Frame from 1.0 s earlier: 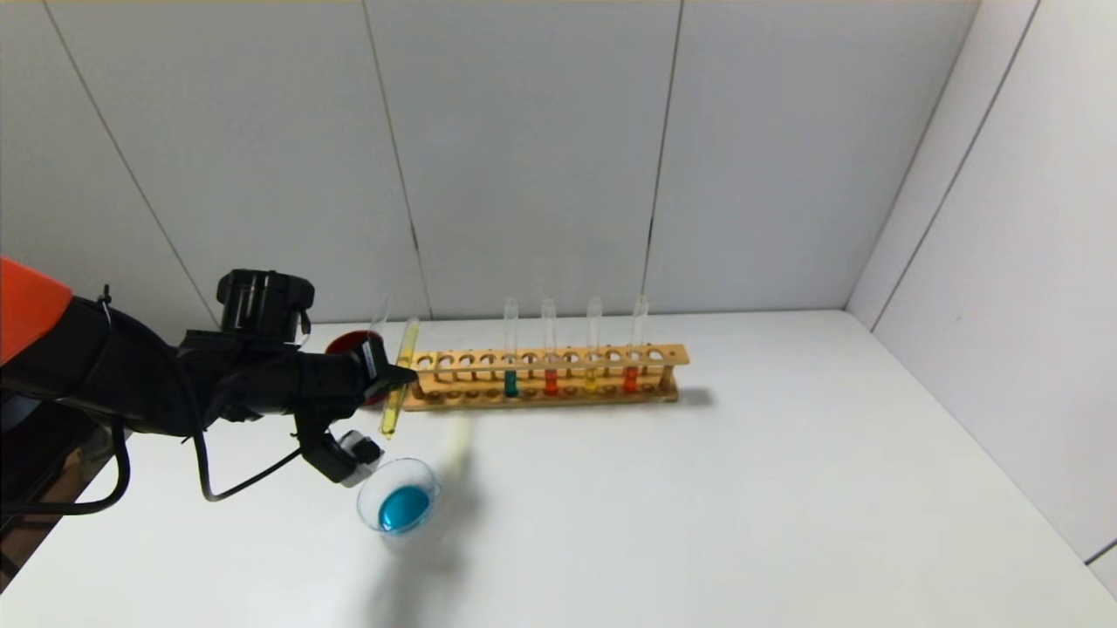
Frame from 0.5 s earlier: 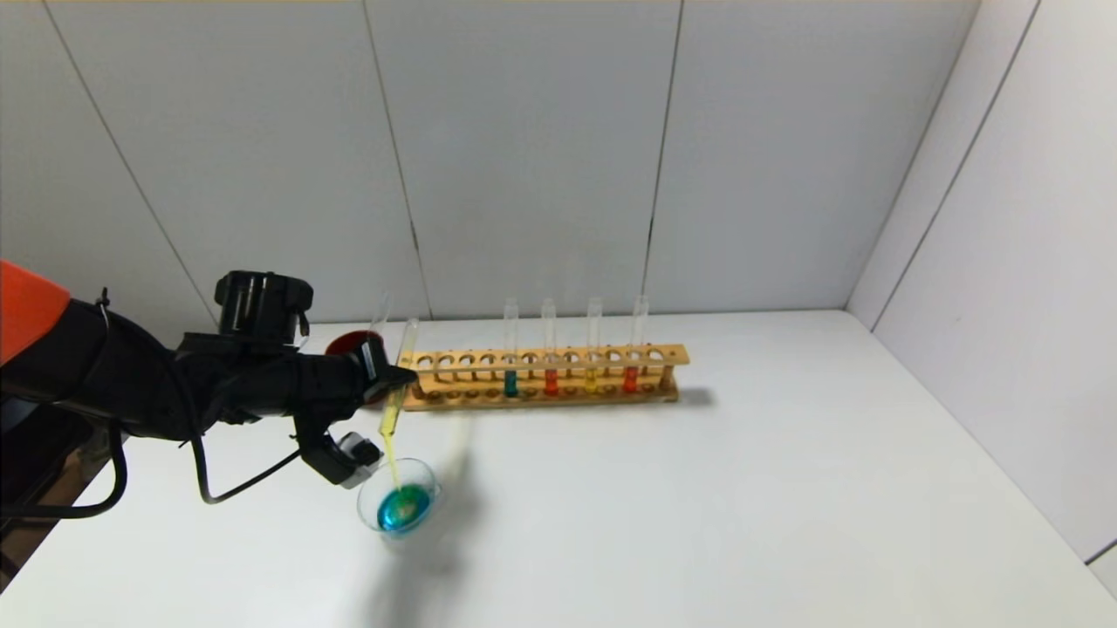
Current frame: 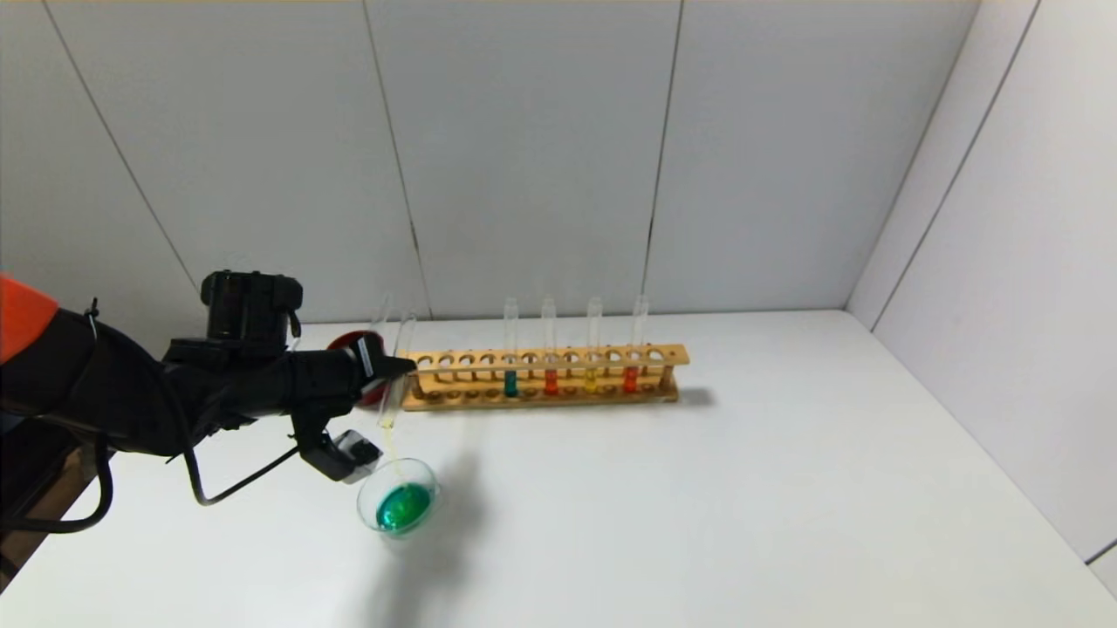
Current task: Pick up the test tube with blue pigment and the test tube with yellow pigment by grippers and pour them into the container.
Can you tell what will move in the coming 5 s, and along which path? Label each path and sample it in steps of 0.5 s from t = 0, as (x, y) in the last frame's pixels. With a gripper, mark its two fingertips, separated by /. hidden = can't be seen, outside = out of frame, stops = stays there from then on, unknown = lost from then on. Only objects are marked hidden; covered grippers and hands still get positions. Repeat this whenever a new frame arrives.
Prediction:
test tube with yellow pigment: (398, 370) (398, 364) (398, 357) (398, 352) (394, 354) (387, 358) hidden (288, 272) (339, 275) (352, 302) (357, 319)
robot's left gripper: (410, 365)/(403, 370) (407, 368)/(399, 373) (404, 367)/(396, 372) (411, 350)/(403, 353) (407, 358)/(400, 362) (387, 325)/(383, 335) (283, 284)/(289, 296) (295, 211)/(309, 216) (333, 259)/(345, 261) (339, 291)/(350, 292) (343, 299)/(354, 300)

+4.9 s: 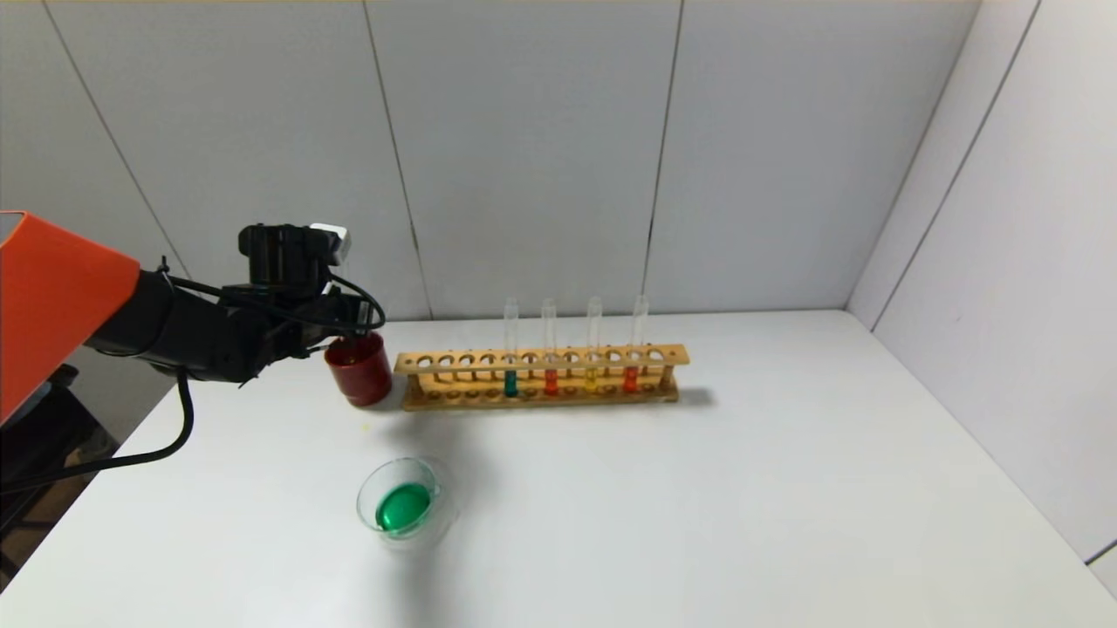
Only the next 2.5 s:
test tube with yellow pigment: (356, 316) (361, 327) (365, 340) stops
robot's left gripper: (342, 297)/(352, 298) (339, 301)/(364, 305) (309, 275)/(378, 284) (158, 180)/(270, 188) outside outside

